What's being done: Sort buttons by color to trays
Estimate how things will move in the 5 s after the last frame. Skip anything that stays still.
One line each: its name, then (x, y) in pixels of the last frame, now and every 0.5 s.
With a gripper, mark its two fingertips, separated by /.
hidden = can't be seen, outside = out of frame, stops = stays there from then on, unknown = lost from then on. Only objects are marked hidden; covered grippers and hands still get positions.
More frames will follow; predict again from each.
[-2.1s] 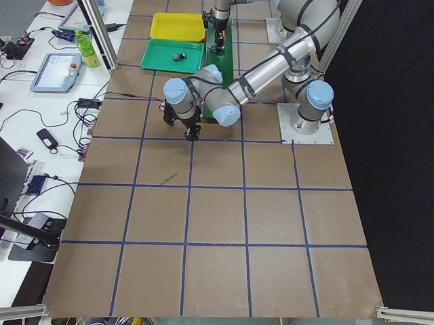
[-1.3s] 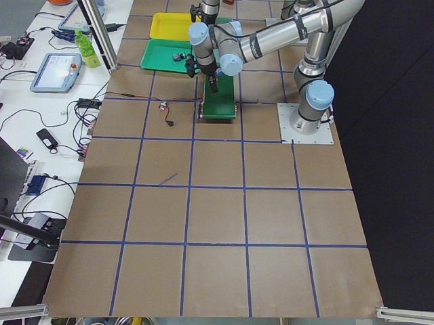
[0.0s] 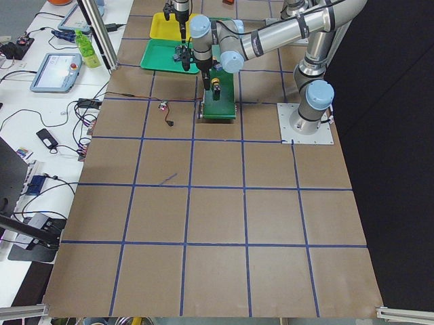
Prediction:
yellow push button: (216, 87) (216, 85) (216, 82) (216, 79) (216, 77) (216, 75) (216, 73) (216, 71) (216, 69) (216, 67) (216, 65)
yellow push button: (216, 64) (216, 62) (216, 61) (216, 58) (216, 56) (216, 54) (216, 52) (216, 51) (216, 50) (214, 47) (212, 44)
robot's left gripper: (207, 88)/(205, 73) (203, 67)/(203, 53) (206, 63)/(206, 49) (204, 63)/(204, 49) stops
robot's right gripper: (186, 42)/(185, 32) (208, 27)/(200, 19) (227, 29)/(213, 24) (231, 33)/(216, 31) (233, 36)/(218, 36) (230, 37)/(215, 37) (228, 40)/(214, 41) (228, 44)/(214, 46) (223, 45)/(208, 47) (226, 50)/(212, 52) (221, 48)/(214, 49)

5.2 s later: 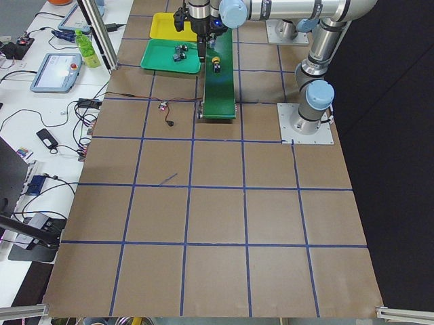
yellow push button: (216, 64) (216, 62) (216, 60) (216, 58) (216, 56) (216, 54) (216, 52) (216, 51) (218, 48) (212, 44) (201, 39)
robot's right gripper: (215, 43)/(209, 43) (199, 25)/(193, 24) (197, 23)/(191, 22) (201, 23)/(188, 20) (211, 23)/(196, 21) (225, 32)/(210, 32) (228, 39)/(213, 39) (226, 46)/(211, 45) (227, 49)/(214, 49) (221, 47)/(214, 47) (203, 31)/(198, 30)

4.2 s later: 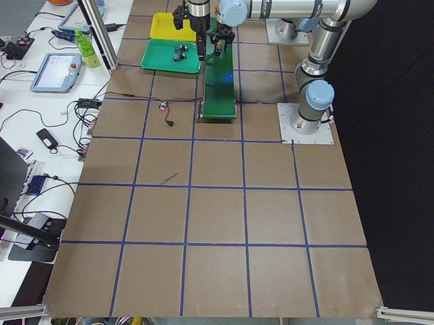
yellow push button: (218, 47) (208, 42) (197, 37) (188, 32) stops
robot's right gripper: (226, 50)/(216, 50) (212, 41)/(207, 40) (198, 28)/(193, 27) (198, 27)/(188, 26) (202, 11)/(189, 9) outside outside outside stops

